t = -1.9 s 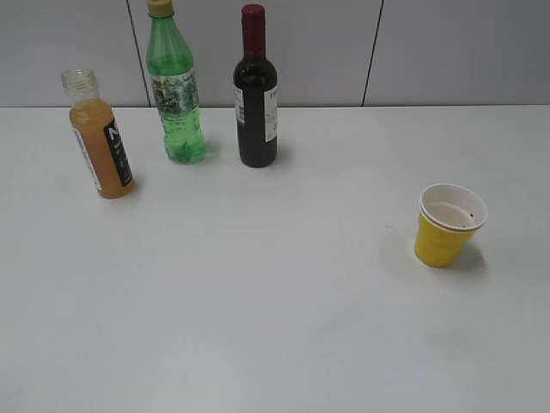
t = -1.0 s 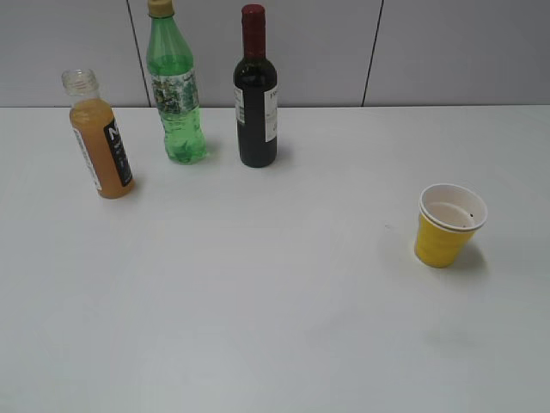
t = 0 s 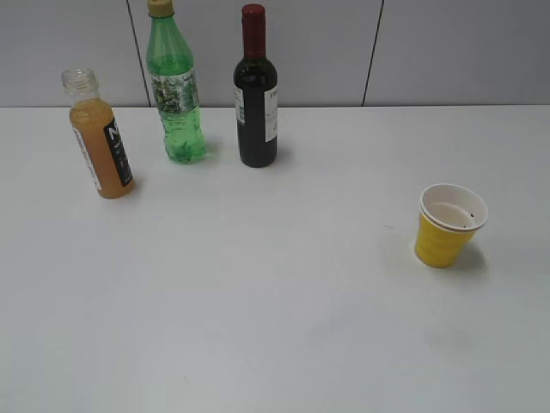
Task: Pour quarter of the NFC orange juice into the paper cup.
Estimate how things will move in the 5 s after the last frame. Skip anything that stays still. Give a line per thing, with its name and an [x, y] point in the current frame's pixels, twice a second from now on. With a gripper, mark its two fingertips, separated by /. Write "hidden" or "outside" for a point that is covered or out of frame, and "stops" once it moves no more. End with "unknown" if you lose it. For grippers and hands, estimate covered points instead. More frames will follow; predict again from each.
robot's right gripper: outside outside outside outside [478, 215]/[528, 211] [454, 256]/[507, 244] [457, 263]/[510, 255] [446, 270]/[496, 264] [440, 241]/[488, 236] [435, 249]/[481, 244] [428, 233]/[472, 227]

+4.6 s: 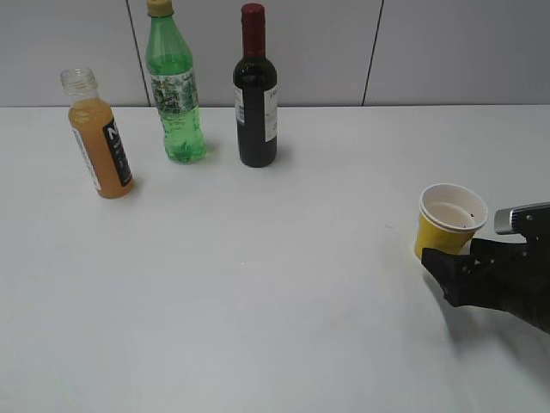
yellow paper cup: [448, 225] [446, 224] [444, 222] [440, 223] [435, 224] [420, 229] [371, 208] [272, 211] [245, 227] [248, 229] [252, 225]
robot's right gripper: [434, 253]/[480, 248] [428, 231]/[472, 226] [422, 234]/[464, 227] [417, 248]/[458, 239] [417, 250]/[451, 243] [411, 254]/[438, 246] [355, 239]/[370, 216] [267, 238]/[277, 212] [243, 253]/[254, 228] [249, 263]/[267, 227] [285, 275]/[296, 235]

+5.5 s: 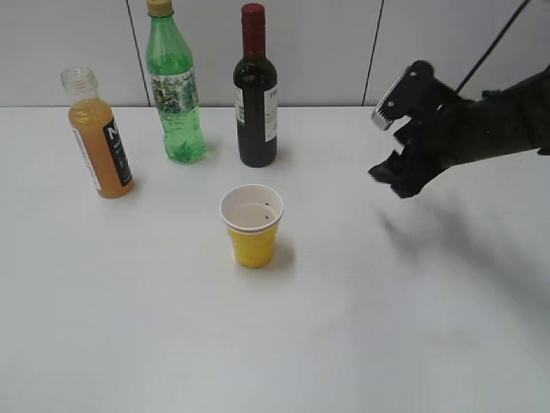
robot's right gripper: [374, 173]/[400, 143] [519, 112]/outside outside outside outside outside outside stops

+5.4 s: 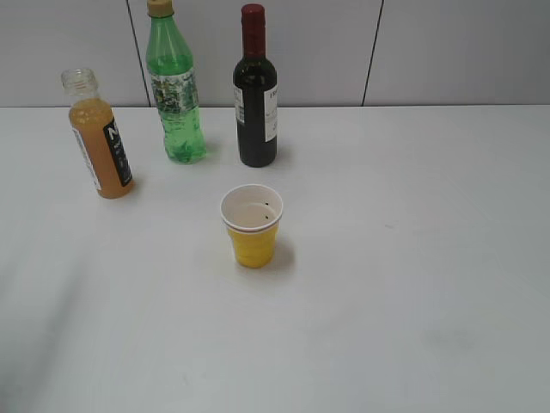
NFC orange juice bottle: [99, 138] [99, 138] [99, 138] [99, 138] [99, 138] [99, 138] [98, 137] [96, 136] [84, 136] [66, 135] [48, 135]
robot's left gripper: outside outside/[29, 86] [34, 139]/[82, 144] [54, 163]/[100, 168] [76, 162]/[119, 169] [94, 147]/[134, 155] [104, 146]/[143, 154] [103, 137]/[138, 144] [111, 136]/[138, 143] [63, 131]/[95, 141] [25, 126]/[66, 140]

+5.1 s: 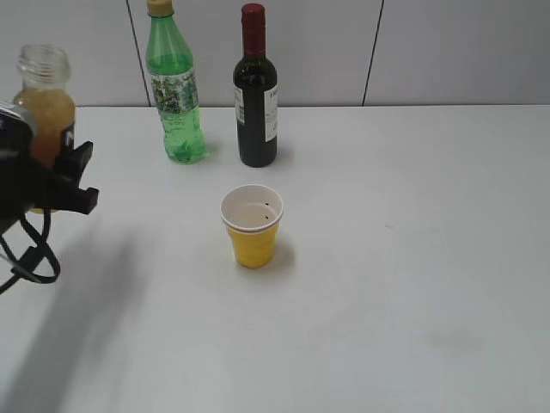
NFC orange juice bottle: [44, 135] [89, 128] [129, 129] [145, 151] [152, 163] [154, 166] [153, 167] [151, 164] [150, 158] [150, 147] [145, 140]
robot's left gripper: [45, 128]/[85, 145] [105, 134]/[141, 158] [115, 112]/[145, 143] [137, 145]/[159, 177] [144, 144]/[162, 178] [146, 144]/[160, 179] [147, 143]/[159, 179] [144, 133]/[154, 169] [145, 132]/[152, 168] [148, 133]/[171, 164] [145, 140]/[180, 156]

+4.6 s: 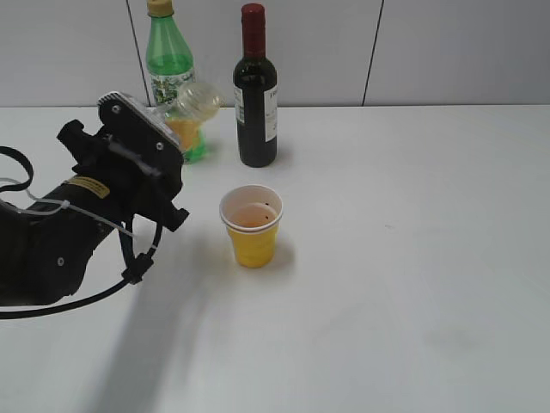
NFC orange juice bottle: [150, 145] [143, 138] [119, 135] [93, 132] [99, 136] [100, 145] stops
robot's left gripper: [148, 135]/[177, 162] [142, 141]/[178, 154] [98, 124]/[134, 127] [89, 136]/[122, 139] [103, 144]/[135, 147] [96, 144]/[141, 147] [66, 174]/[114, 179] [17, 143]/[71, 151] outside/[31, 174] outside outside

